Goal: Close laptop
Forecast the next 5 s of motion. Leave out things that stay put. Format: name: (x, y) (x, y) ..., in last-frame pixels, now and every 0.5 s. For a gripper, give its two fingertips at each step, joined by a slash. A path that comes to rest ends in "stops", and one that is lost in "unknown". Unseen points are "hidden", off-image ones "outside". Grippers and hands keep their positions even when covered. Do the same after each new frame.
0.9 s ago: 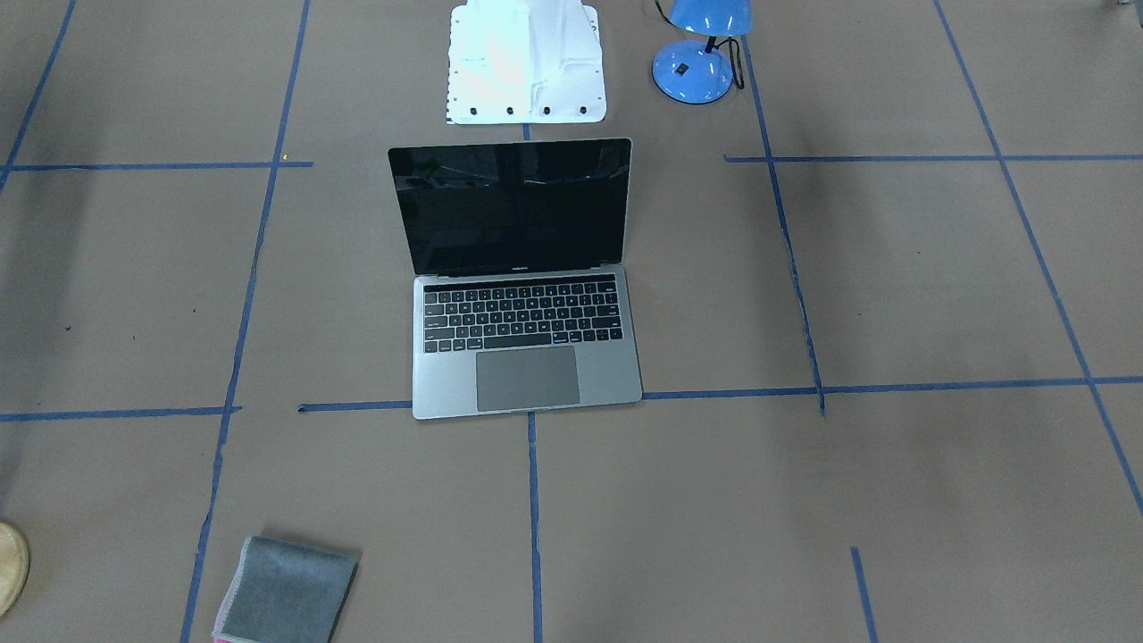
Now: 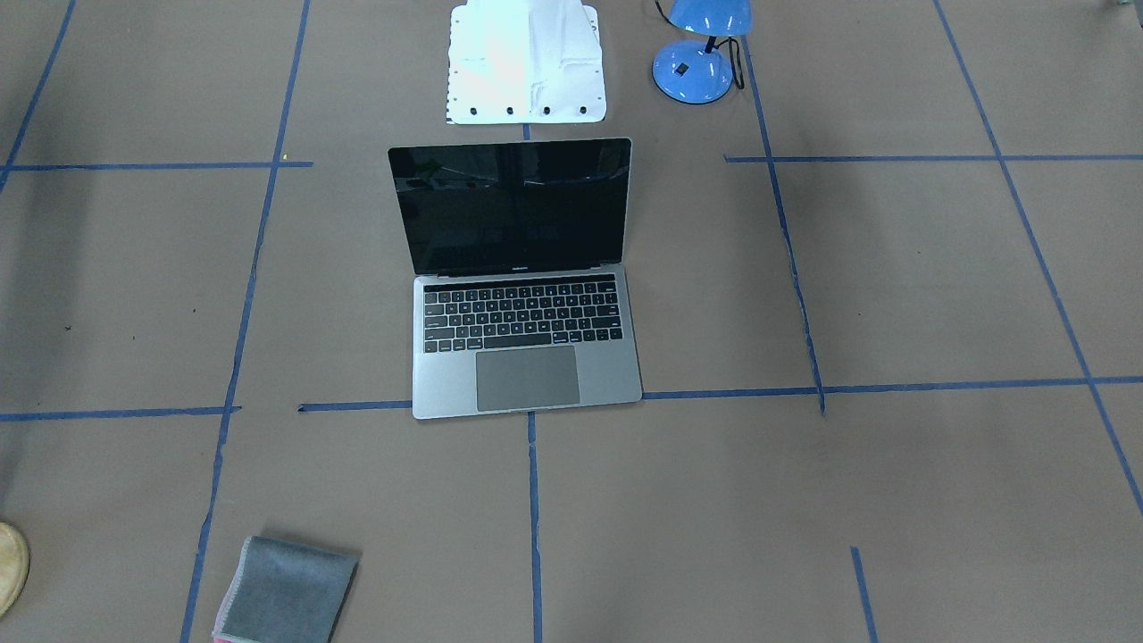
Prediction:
robot's left gripper: outside outside (1135, 259)/(1062, 236) (1036, 229)/(969, 211) (930, 205)/(869, 190) (823, 193)/(766, 179) (744, 169)/(690, 152) (678, 147)/(663, 141) (625, 128)/(625, 128) (617, 133)/(616, 132) (612, 144)/(611, 143)
robot's right gripper: outside outside outside outside (105, 179)/(44, 191) (200, 136)/(143, 151) (288, 123)/(240, 135) (328, 121)/(321, 123) (365, 117)/(365, 117) (387, 124)/(387, 124) (386, 152)/(386, 152)

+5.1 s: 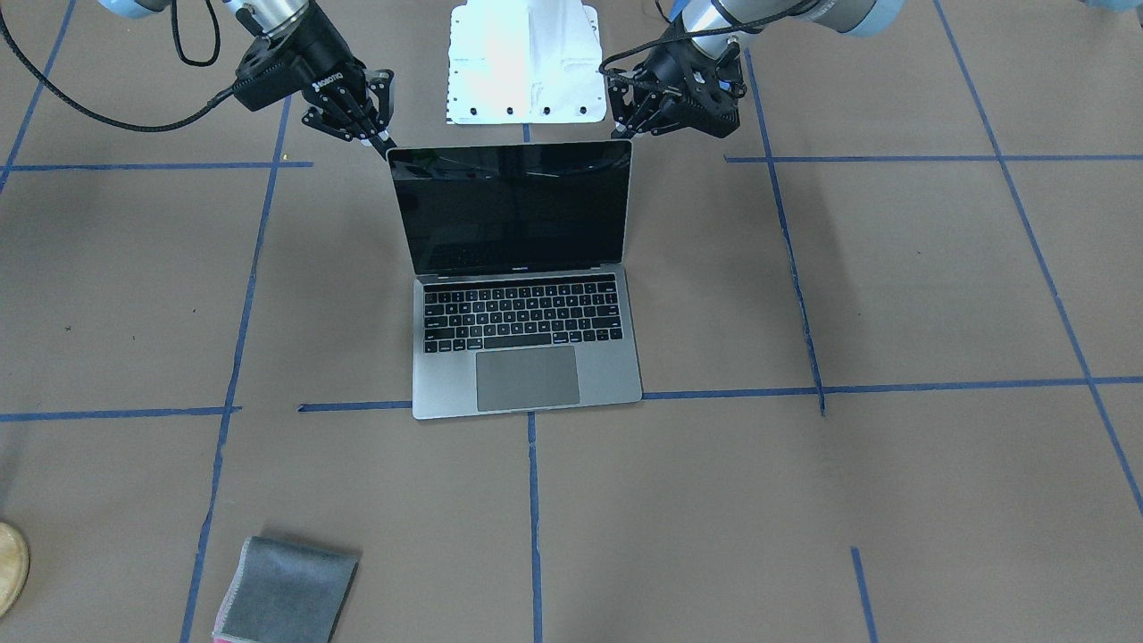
silver laptop: (520, 279) (522, 300) (523, 322) (525, 343) stops
robot's left gripper: (612, 145)/(611, 145) (619, 157)/(618, 157) (625, 206)/(624, 206) (632, 267)/(631, 267) (643, 341)/(642, 341) (640, 382)/(640, 382) (648, 384)/(647, 384) (778, 380)/(733, 382) (1018, 355)/(939, 349) outside/(1134, 272) outside
robot's right gripper: (388, 158)/(388, 158) (410, 187)/(410, 187) (402, 216)/(402, 216) (410, 254)/(410, 254) (415, 319)/(415, 319) (428, 368)/(428, 368) (416, 375)/(408, 375) (336, 377)/(281, 375) (129, 372)/(41, 381) outside outside

